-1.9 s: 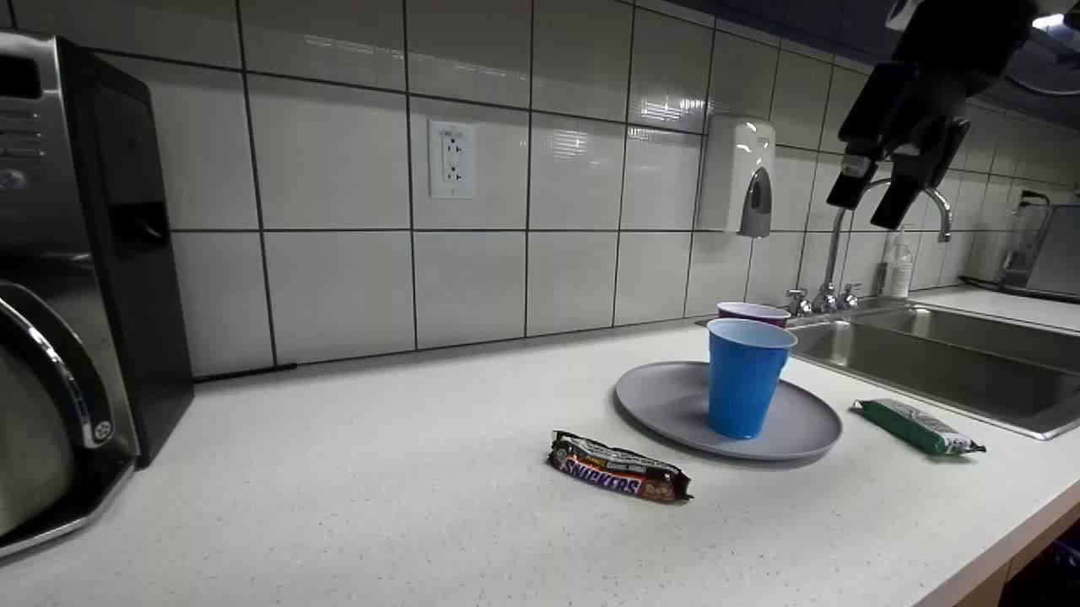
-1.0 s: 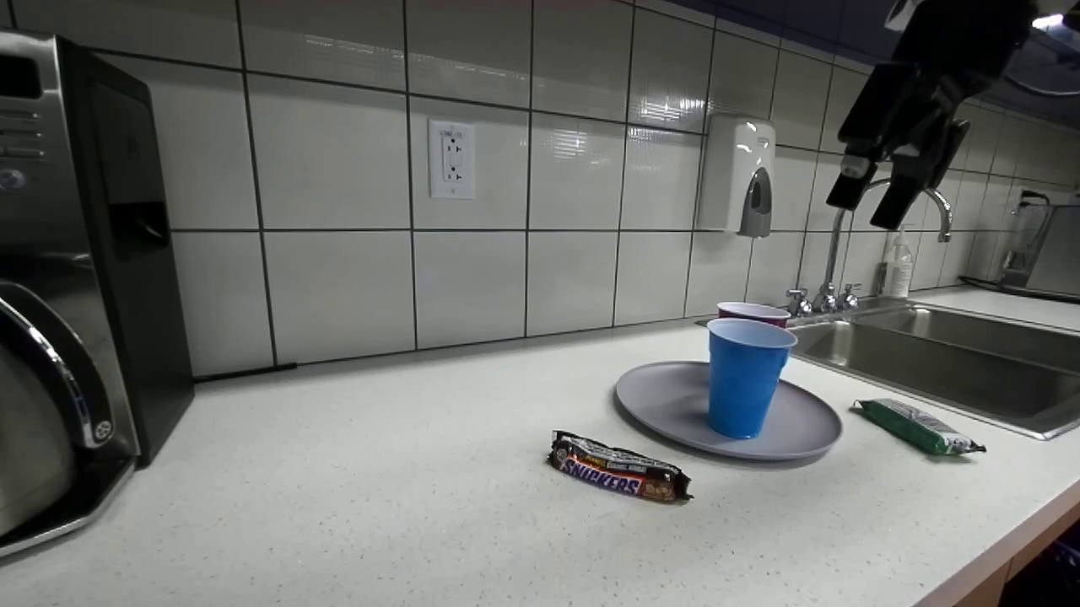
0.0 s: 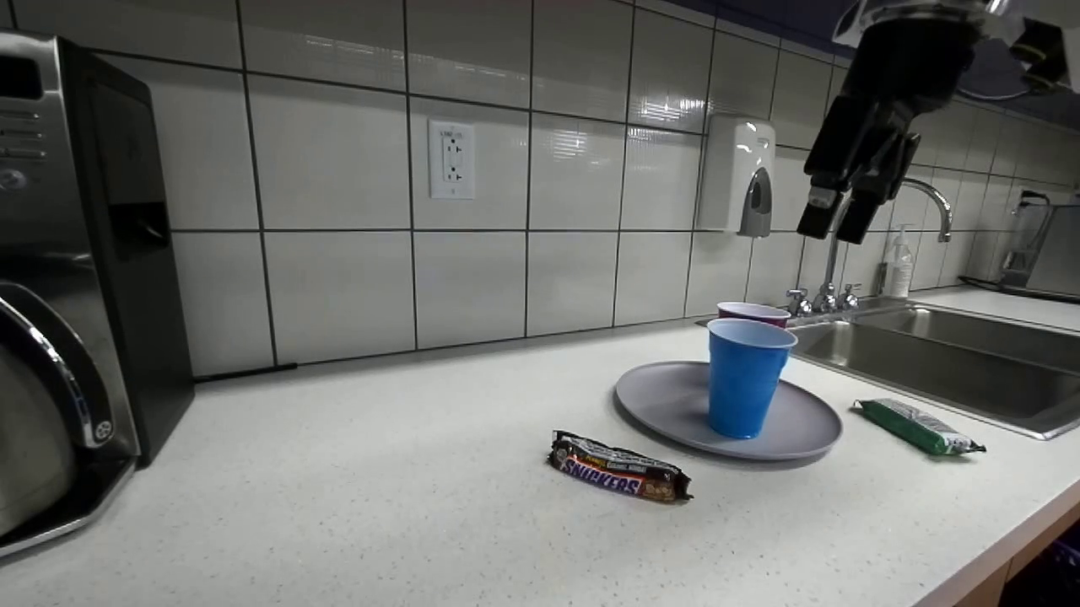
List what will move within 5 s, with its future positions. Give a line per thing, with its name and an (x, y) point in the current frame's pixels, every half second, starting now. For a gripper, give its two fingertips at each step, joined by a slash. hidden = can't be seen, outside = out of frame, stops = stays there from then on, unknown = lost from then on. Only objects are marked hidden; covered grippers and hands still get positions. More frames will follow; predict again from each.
gripper: (844, 240)/(814, 237) (789, 255)/(756, 261) (757, 273)/(719, 283) (743, 296)/(701, 308) (731, 309)/(686, 320) (730, 312)/(683, 323) (734, 318)/(686, 329) (735, 321)/(687, 332) (735, 328)/(687, 339) (739, 344)/(692, 357) (727, 354)/(697, 362)

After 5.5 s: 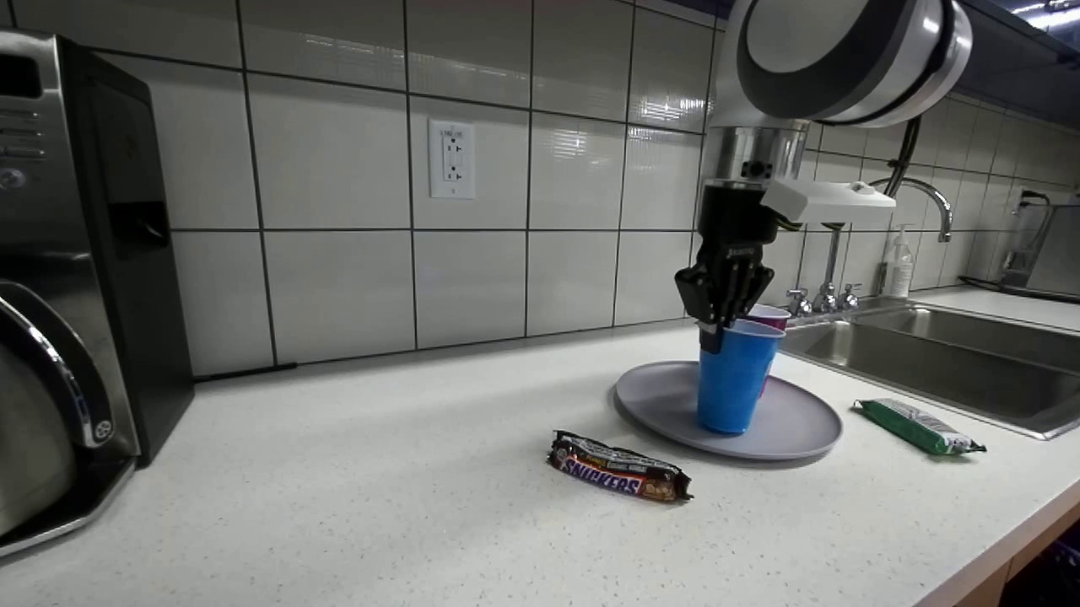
blue plastic cup: (736, 374) (714, 354) (692, 334) (630, 343) (587, 347) (562, 351) (553, 357) stops
gripper: (712, 351)/(710, 352) (701, 321)/(699, 322) (669, 309)/(667, 310) (606, 318)/(604, 319) (560, 328)/(558, 328) (543, 328)/(541, 329) (547, 322)/(527, 330) (558, 307)/(513, 323) (550, 302)/(504, 318) (543, 300)/(494, 314) (542, 300)/(493, 314)

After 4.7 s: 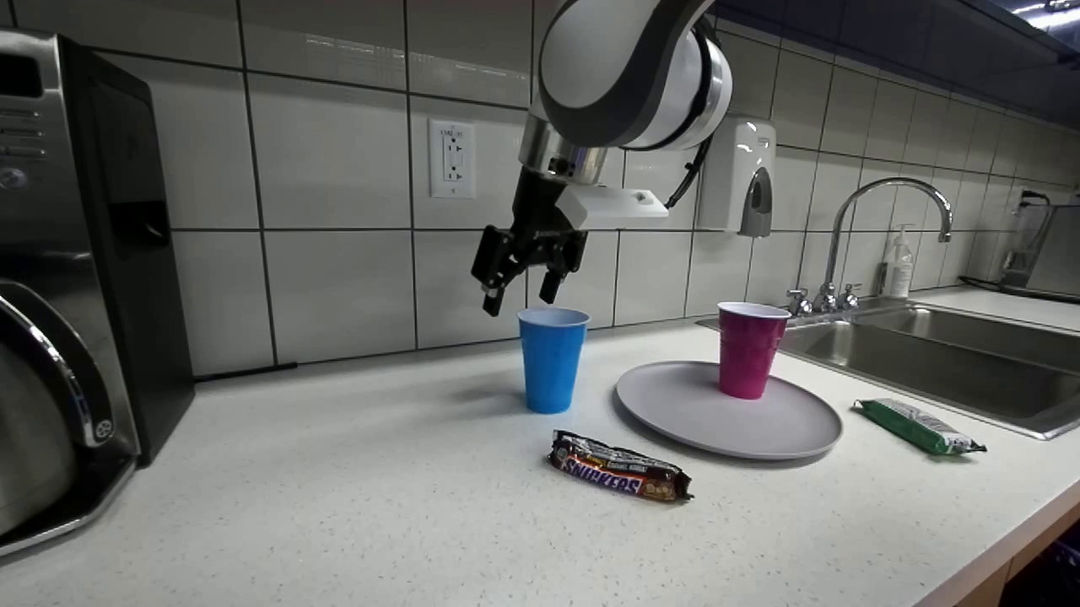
gripper: (541, 300)/(493, 314) (542, 300)/(493, 314) (542, 300)/(493, 314) (533, 276)/(483, 288) (544, 245)/(492, 254) (587, 229)/(535, 239) (656, 222)/(608, 233) (709, 229)/(661, 240) (739, 247)/(690, 257) (745, 270)/(696, 279) (749, 289)/(701, 297)

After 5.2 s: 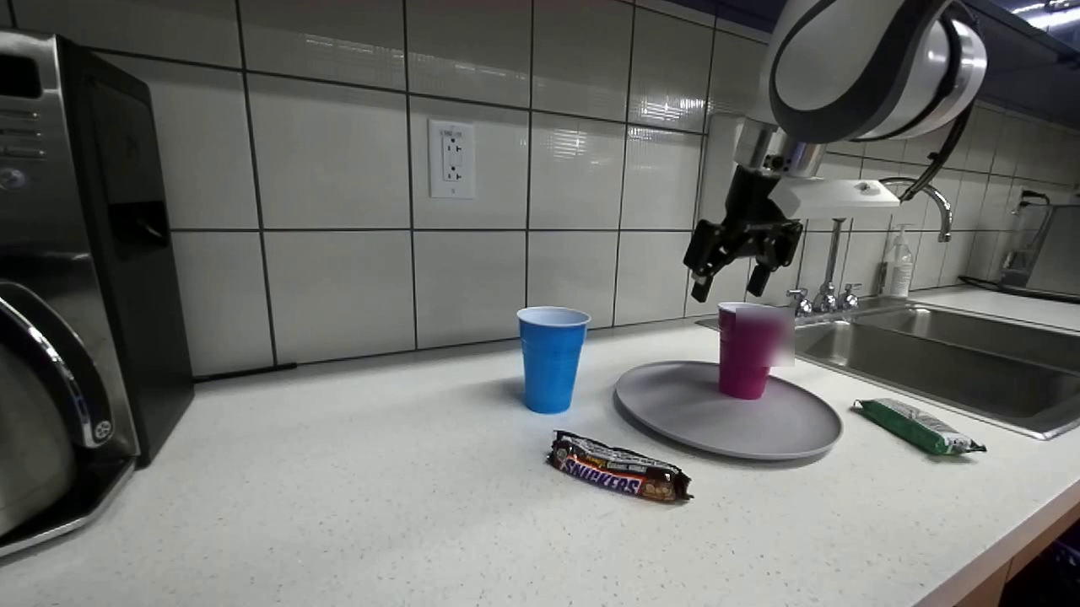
magenta plastic cup: (749, 349) (749, 349) (749, 349) (748, 349) (742, 345) (734, 321) (745, 299) (754, 297) (752, 305) (745, 313) (737, 320)
gripper: (750, 293)/(701, 301) (745, 304)/(697, 311) (743, 314)/(696, 323) (728, 327)/(708, 332) (717, 327)/(715, 327) (710, 302)/(708, 302) (722, 278)/(720, 278) (735, 278)/(733, 278) (732, 288)/(730, 288) (726, 297)/(724, 297) (737, 290)/(712, 295)

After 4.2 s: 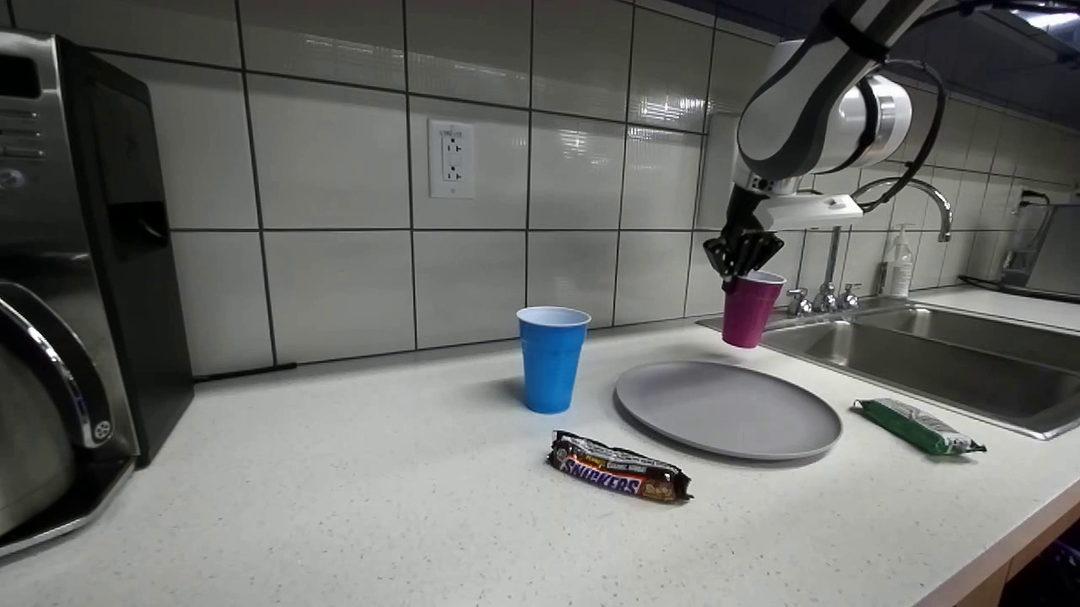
magenta plastic cup: (749, 309) (742, 316) (734, 323) stops
gripper: (729, 292)/(728, 292) (730, 298)/(720, 300) (741, 282)/(706, 289) (742, 253)/(698, 260) (762, 240)/(716, 246) (809, 253)/(759, 258) (849, 269)/(795, 274) (889, 295)/(829, 302) (919, 328)/(853, 334) (931, 353)/(862, 356) (949, 380)/(875, 382)

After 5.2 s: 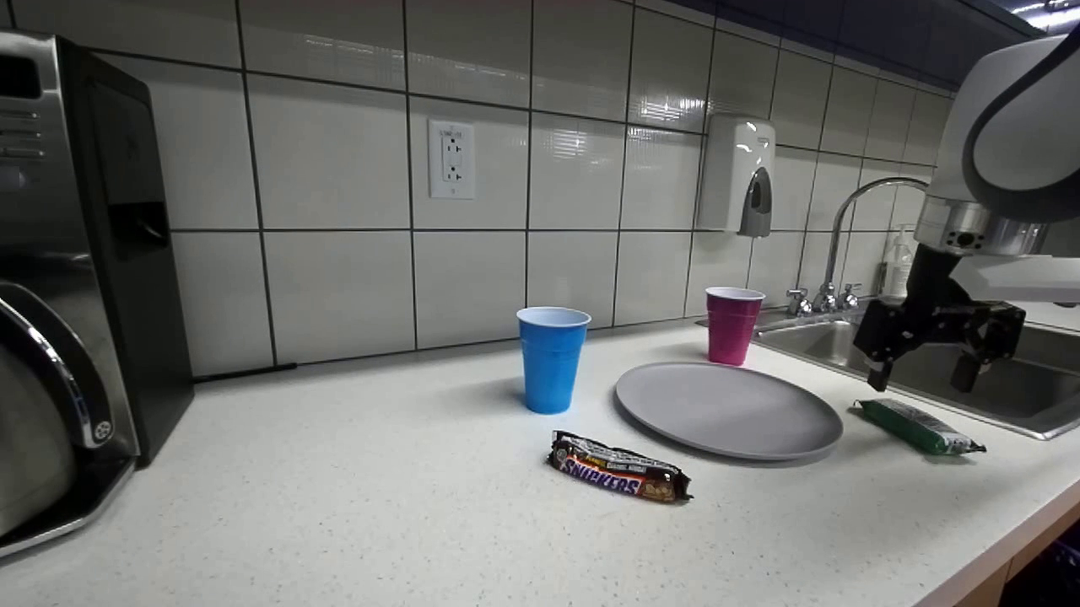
green wrapped snack bar: (916, 427) (916, 427) (916, 427) (916, 427) (916, 427) (912, 424) (902, 411) (868, 380) (822, 365) (790, 370) (773, 383)
gripper: (955, 387)/(880, 389) (969, 406)/(892, 407) (971, 413)/(893, 414) (965, 414)/(888, 415) (957, 419)/(882, 418) (930, 427)/(894, 426) (911, 412)/(883, 412) (882, 381)/(855, 380) (831, 364)/(806, 365) (793, 369)/(771, 371) (777, 378)/(756, 380)

